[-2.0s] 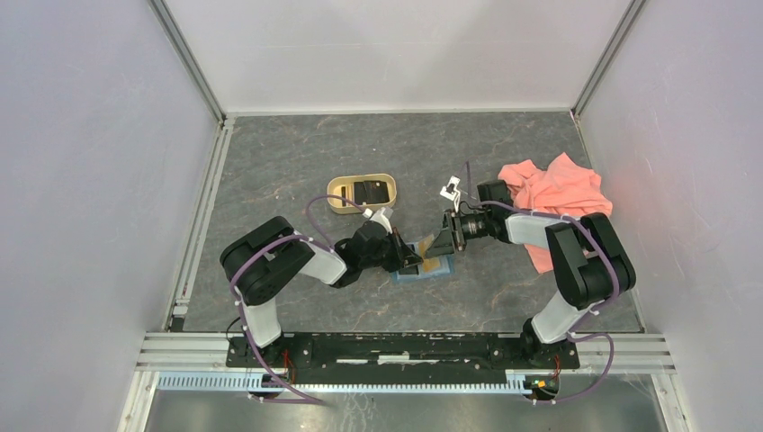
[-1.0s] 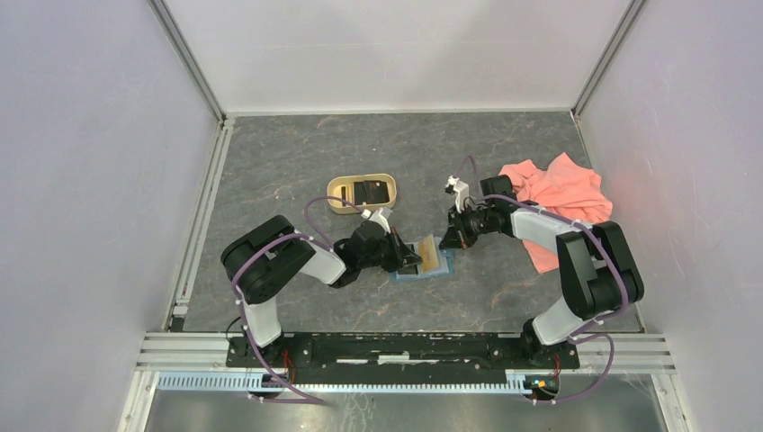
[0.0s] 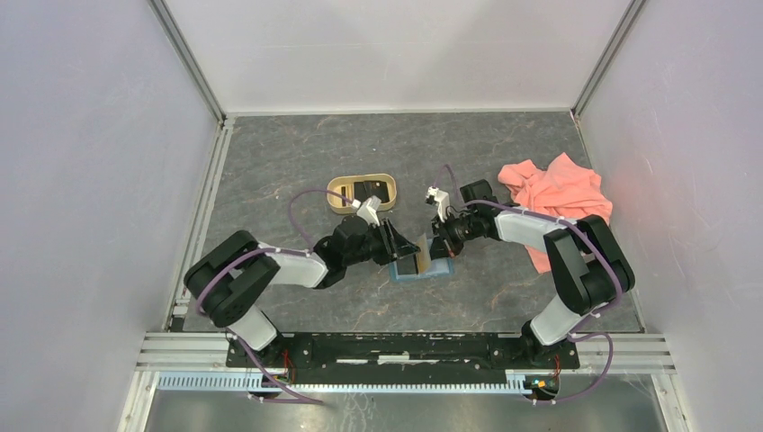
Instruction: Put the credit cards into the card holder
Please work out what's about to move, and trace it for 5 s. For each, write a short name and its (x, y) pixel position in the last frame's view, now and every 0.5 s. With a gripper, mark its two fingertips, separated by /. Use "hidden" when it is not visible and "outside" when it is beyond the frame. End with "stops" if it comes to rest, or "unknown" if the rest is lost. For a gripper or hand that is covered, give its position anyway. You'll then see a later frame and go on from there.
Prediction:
robot's left gripper: (412, 251)/(418, 249) (374, 238)/(388, 236) (342, 240)/(360, 238) (342, 244)/(362, 241) (341, 223)/(368, 222) (326, 208)/(354, 204) (340, 189)/(357, 184) (355, 189)/(362, 187) (350, 190)/(362, 186) (354, 192)/(361, 190) (356, 189)/(356, 189)
robot's right gripper: (426, 257)/(426, 257) (417, 263)/(417, 263) (406, 267)/(406, 267) (405, 267)/(406, 263) (414, 251)/(413, 238) (425, 242)/(427, 217) (428, 249)/(431, 227) stops

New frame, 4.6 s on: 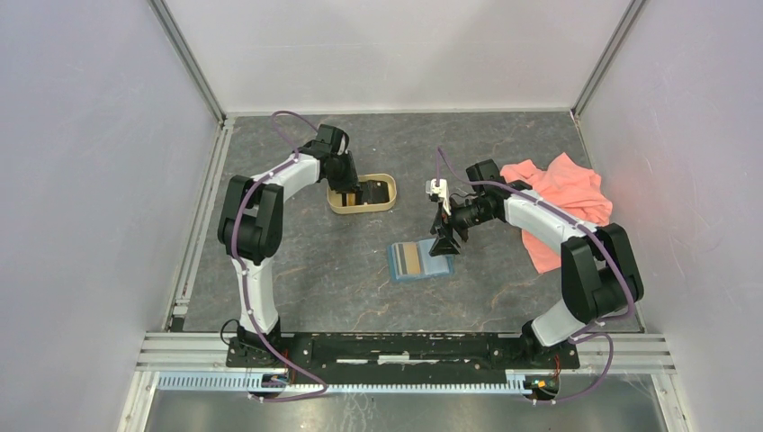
robot's left gripper: (355, 191)/(360, 190) (354, 190)/(354, 190) (350, 193)/(359, 190) (357, 194)/(366, 191) (368, 187)/(374, 184) (370, 187)/(376, 184) (364, 190)/(372, 187) (369, 191)/(377, 188) (378, 188)/(385, 184) (389, 187)/(394, 184) (387, 193)/(392, 190)

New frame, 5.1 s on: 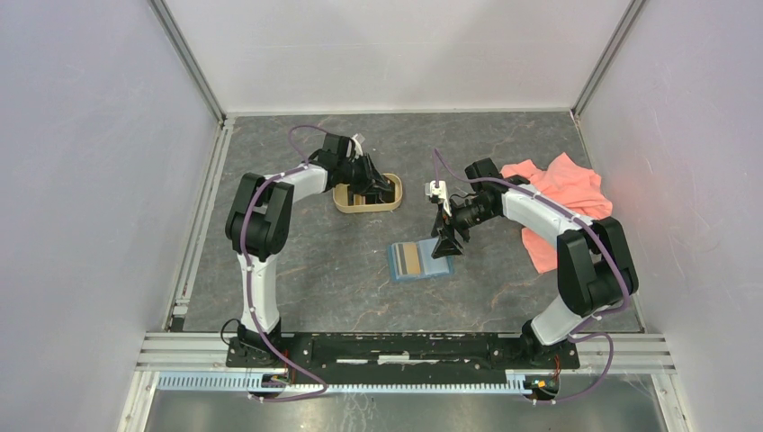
black credit card: (379, 191) (380, 190) (380, 189) (380, 189) (380, 189) (380, 188) (379, 187) (375, 187) (369, 188) (364, 186) (361, 186)
robot's left gripper: (387, 191)/(390, 190) (387, 191)/(388, 191) (384, 189)/(384, 189) (383, 188)/(383, 188) (384, 190)/(384, 190) (382, 190)/(382, 190) (381, 190)/(381, 189) (376, 193)/(376, 193) (369, 191)/(369, 191) (367, 190)/(367, 190) (354, 175)/(354, 175)
robot's right gripper: (432, 255)/(431, 235) (433, 254)/(432, 235) (433, 255)/(432, 235) (409, 204)/(414, 184) (379, 185)/(390, 173) (380, 189)/(392, 175) (382, 193)/(392, 182) (382, 194)/(391, 183) (379, 195)/(388, 183) (378, 194)/(386, 183) (382, 184)/(388, 168)

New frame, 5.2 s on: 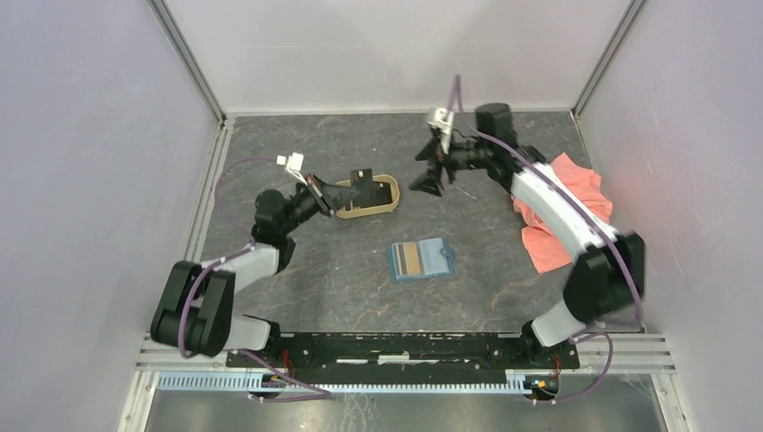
black credit card: (361, 186) (396, 235) (409, 241) (414, 240) (416, 235) (415, 241) (419, 243) (426, 246) (428, 249) stops
robot's left gripper: (361, 189)/(361, 189) (394, 236)/(394, 236) (407, 241)/(407, 241) (413, 242)/(413, 242) (414, 236)/(414, 236) (391, 234)/(397, 236) (362, 230)/(383, 233) (376, 247)/(395, 246) (379, 257)/(397, 254) (383, 258)/(400, 255) (386, 258)/(398, 256)
robot's right gripper: (409, 186)/(415, 159) (430, 255)/(430, 228) (426, 241)/(427, 225) (420, 239)/(421, 229) (419, 236)/(419, 235) (419, 240)/(419, 240) (424, 243)/(424, 243) (431, 245)/(431, 245) (432, 249)/(432, 249) stops

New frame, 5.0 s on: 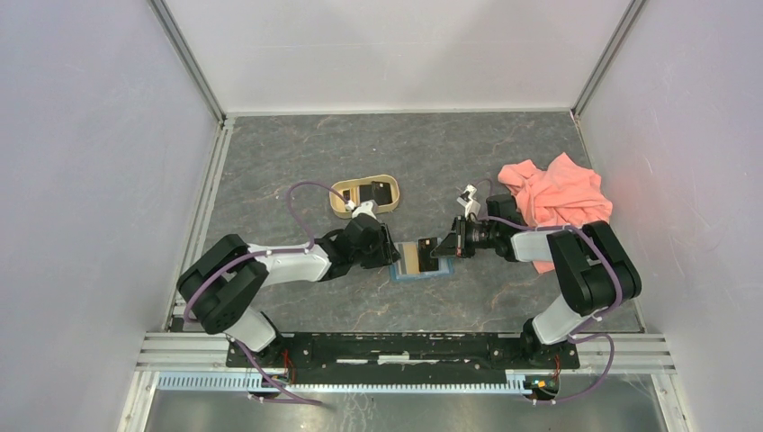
robot's right gripper: (432, 253)/(432, 253) (431, 256)/(431, 256) (431, 257)/(431, 257) (431, 256)/(431, 256) (437, 255)/(437, 255) (432, 256)/(432, 256) (432, 261)/(432, 261) (424, 260)/(424, 260) (418, 259)/(422, 260) (416, 261)/(425, 259) (411, 262)/(424, 253)

